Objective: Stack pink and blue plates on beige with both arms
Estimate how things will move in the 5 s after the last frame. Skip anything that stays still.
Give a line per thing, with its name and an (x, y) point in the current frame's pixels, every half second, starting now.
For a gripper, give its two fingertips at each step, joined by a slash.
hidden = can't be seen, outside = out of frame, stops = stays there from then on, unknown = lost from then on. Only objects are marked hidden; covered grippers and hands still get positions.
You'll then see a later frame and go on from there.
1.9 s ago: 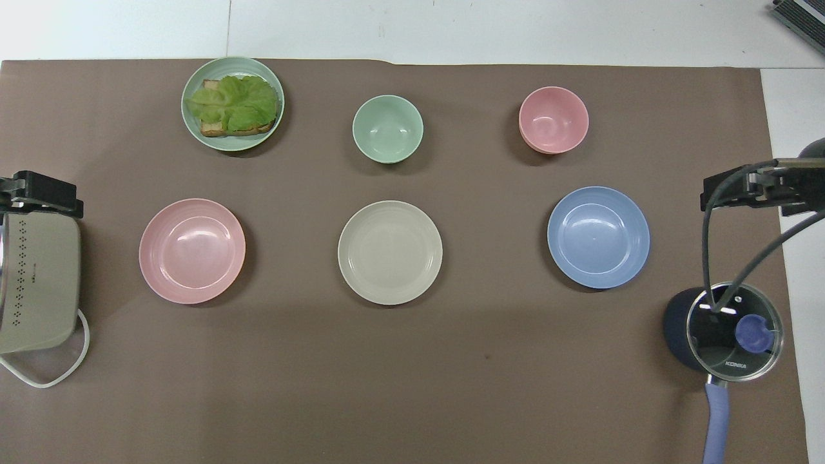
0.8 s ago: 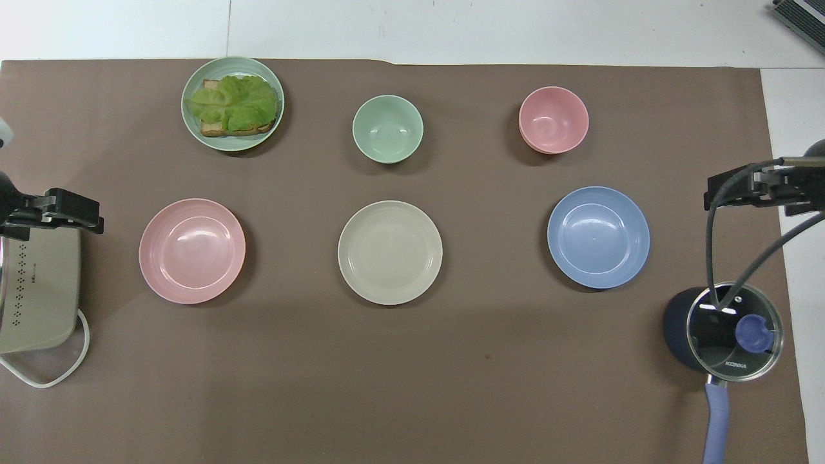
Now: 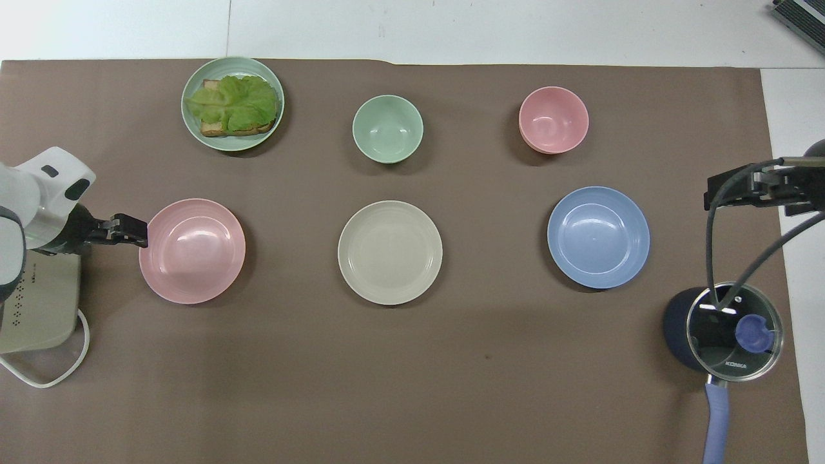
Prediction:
pink plate: (192, 250) (192, 250) (192, 250) (193, 250) (191, 246) (257, 244) (369, 248) (381, 248) (385, 252) stops
robot's left gripper: (149, 246)/(99, 256) (163, 258)/(119, 272) (152, 267)/(140, 270) (145, 267)/(142, 268) (129, 253)/(126, 254) (235, 251)/(232, 252) (317, 259)/(315, 259) (333, 261)/(331, 261) (345, 258)/(331, 261) (278, 214)/(230, 229) (125, 189)/(64, 195)
robot's right gripper: (786, 206)/(710, 201) (786, 207)/(710, 202) (785, 203)/(710, 198) (780, 214)/(706, 208) (773, 208)/(703, 203) (713, 208)/(658, 207) (691, 214)/(646, 214) (671, 222)/(635, 224) (657, 229)/(632, 230) (638, 230)/(636, 230) (638, 229)/(636, 229)

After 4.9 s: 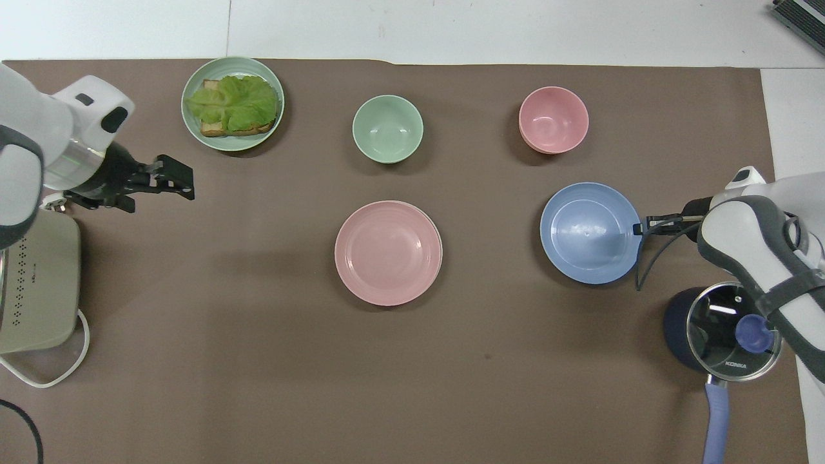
blue plate: (592, 232) (592, 232) (592, 218) (495, 214) (451, 213) (418, 217) (395, 237) (388, 246) (387, 250) stops
robot's left gripper: (139, 188)/(80, 197) (76, 189)/(4, 192) (69, 196)/outside (61, 196)/outside stops
robot's right gripper: (638, 229)/(636, 229) (641, 221)/(639, 221) (634, 210)/(633, 210) (540, 216)/(538, 215) (486, 217)/(484, 217) (462, 228)/(460, 227) (441, 248)/(440, 248) (443, 248)/(441, 248) (443, 250)/(441, 250) (437, 258)/(430, 258) (464, 240)/(426, 234)

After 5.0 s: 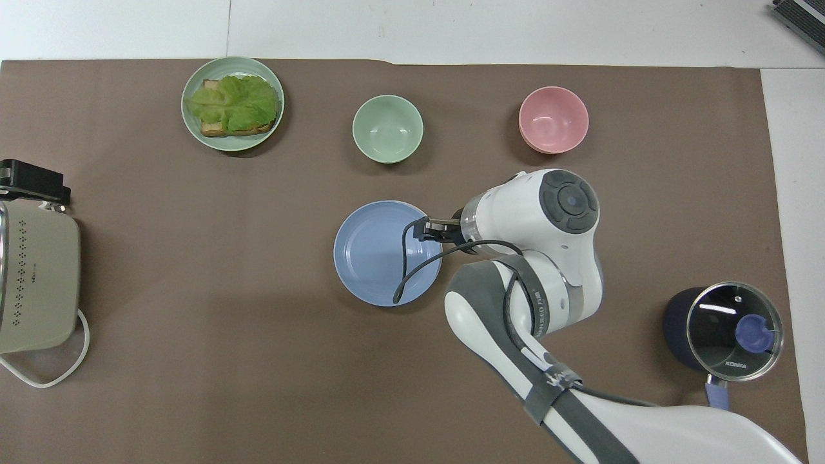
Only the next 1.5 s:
robot's right gripper: (464, 240)/(426, 234) (592, 207)/(538, 198) (698, 207)/(634, 193) (783, 218)/(707, 208)

